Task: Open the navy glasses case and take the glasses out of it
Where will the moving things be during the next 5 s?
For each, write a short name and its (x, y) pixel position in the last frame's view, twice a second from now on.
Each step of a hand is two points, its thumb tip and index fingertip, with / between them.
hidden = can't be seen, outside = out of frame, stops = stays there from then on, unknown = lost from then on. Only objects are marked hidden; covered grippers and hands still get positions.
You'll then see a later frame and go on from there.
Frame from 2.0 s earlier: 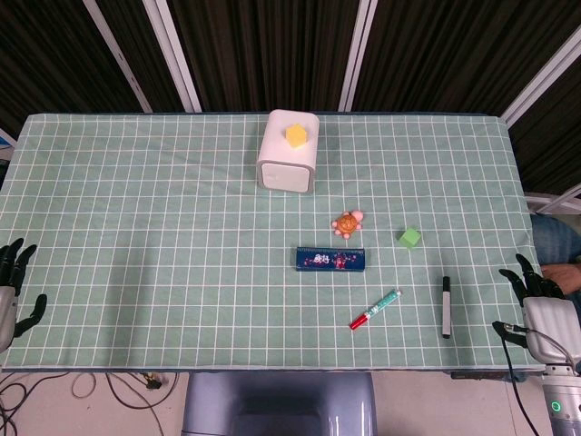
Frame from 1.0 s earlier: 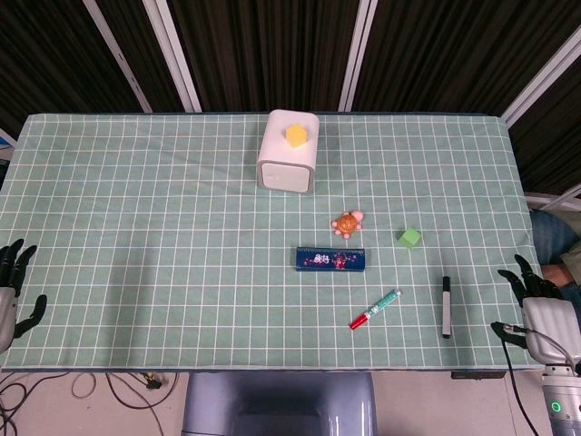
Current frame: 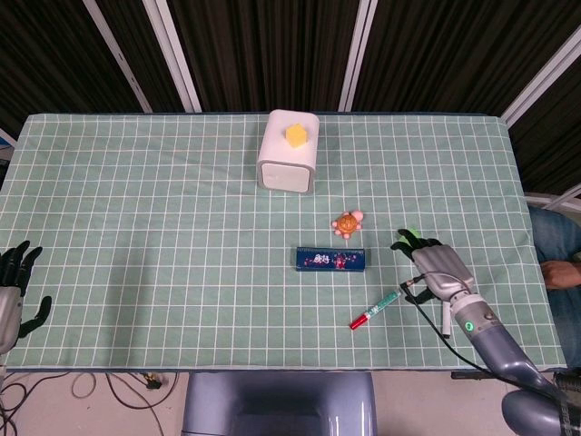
right robot hand: (406, 298)/(391, 247) (344, 288)/(330, 244) (315, 277)/(304, 243) (306, 273)/(298, 239) (301, 273)/(292, 241) (296, 271)/(287, 243) stops

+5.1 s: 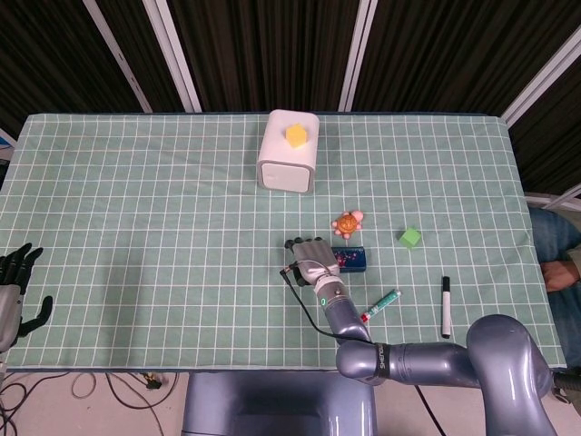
navy glasses case: (331, 259) (333, 259) (336, 258) (338, 259) (340, 260) (340, 260) (343, 260) (346, 260) stops
right robot hand: (294, 271)/(286, 247) (297, 269)/(289, 246) (301, 267)/(293, 246) (302, 267)/(294, 247) (302, 265)/(295, 246) (304, 265)/(296, 247) (306, 265)/(299, 247) (312, 263)/(305, 244) (317, 263)/(309, 245) stops

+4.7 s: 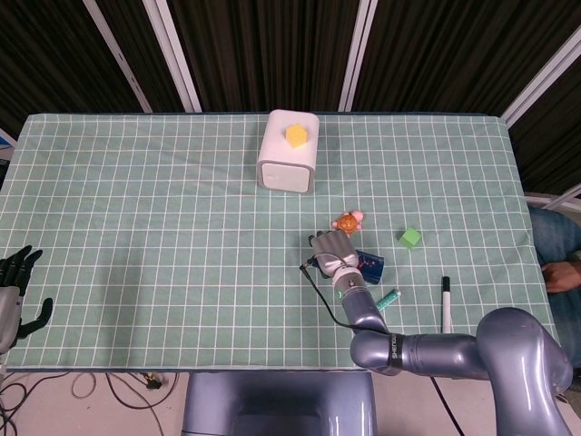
navy glasses case: (350, 263) (345, 265) (340, 271) (345, 282) (346, 273) (346, 272) (346, 272) (346, 272) (346, 272) (346, 272) (343, 265)
thin-framed glasses: hidden hidden hidden (344, 292) (344, 286) (344, 285) (344, 285) (344, 285) (344, 285) (344, 285) (345, 279)
right robot hand: (320, 263)/(311, 245) (315, 266)/(305, 249) (312, 272)/(300, 255) (313, 276)/(300, 258) (315, 272)/(303, 249) (336, 275)/(323, 240) (355, 286)/(344, 245) (361, 298)/(351, 254) (361, 306)/(350, 260) (364, 305)/(353, 259) (367, 292)/(361, 247)

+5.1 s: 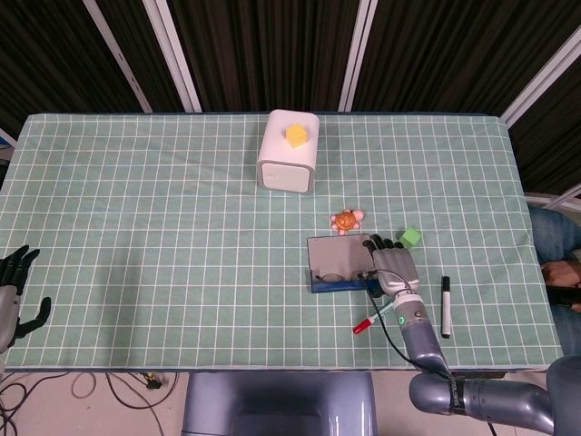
navy glasses case: (342, 263) (340, 254) (334, 251) (323, 252) (310, 256) (304, 259) stops
thin-framed glasses: (345, 277) (349, 266) (345, 259) (337, 256) (326, 255) (318, 255) stops
orange and pink toy turtle: (346, 221) (337, 210) (327, 204) (318, 201) (312, 203) stops
right robot hand: (368, 289)/(363, 243) (374, 266)/(371, 220) (369, 254)/(368, 208) (358, 244)/(358, 199) (341, 239)/(341, 193) (329, 235)/(330, 191) (342, 242)/(338, 194) (360, 275)/(345, 232) (358, 302)/(340, 262) (347, 313)/(327, 275) (342, 316)/(320, 281)

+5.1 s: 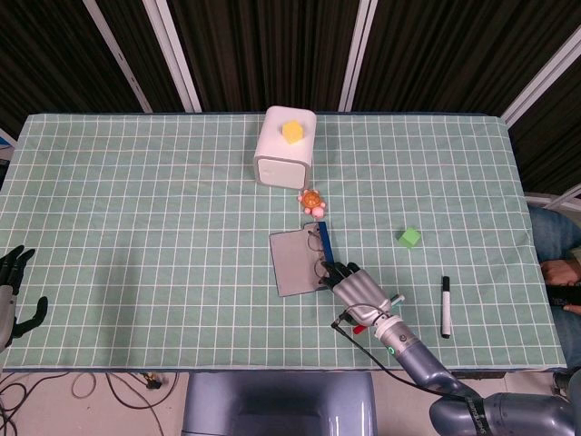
navy glasses case: (304, 259) (305, 260) (314, 267) (323, 270) (334, 268) (337, 266) stops
thin-framed glasses: (318, 255) (319, 255) (325, 256) (330, 255) (336, 253) (337, 250) stops
right robot hand: (341, 316)/(320, 282) (348, 314)/(329, 280) (363, 310)/(346, 274) (373, 305)/(357, 264) (382, 292)/(366, 255) (378, 283)/(363, 248) (379, 275)/(363, 241) (373, 274)/(356, 232) (353, 255)/(342, 219) (342, 245)/(336, 217) (338, 245)/(332, 220)

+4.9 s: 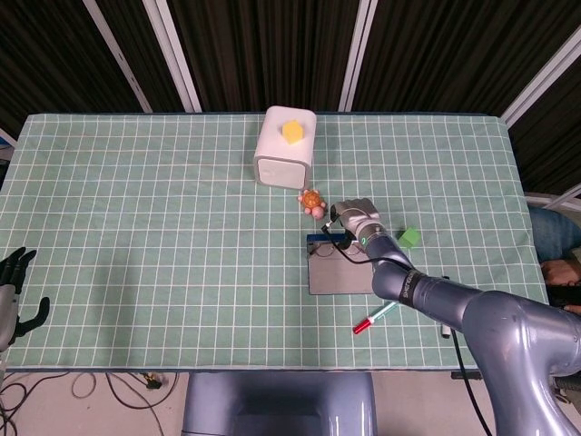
navy glasses case: (340, 263) (340, 263) (340, 263) (340, 263) (340, 263) (340, 263) (340, 263) (338, 259) (338, 254) (338, 247) (339, 243)
thin-framed glasses: (338, 248) (338, 248) (338, 248) (338, 248) (338, 248) (338, 248) (337, 247) (336, 243) (336, 238) (337, 233) (339, 231)
right robot hand: (339, 245)/(333, 219) (333, 245)/(328, 223) (335, 244)/(331, 226) (335, 244)/(332, 228) (335, 244)/(332, 229) (334, 244)/(331, 230) (334, 243)/(331, 229) (334, 239)/(331, 225) (334, 235)/(331, 220) (336, 231)/(333, 214) (338, 229)/(334, 212)

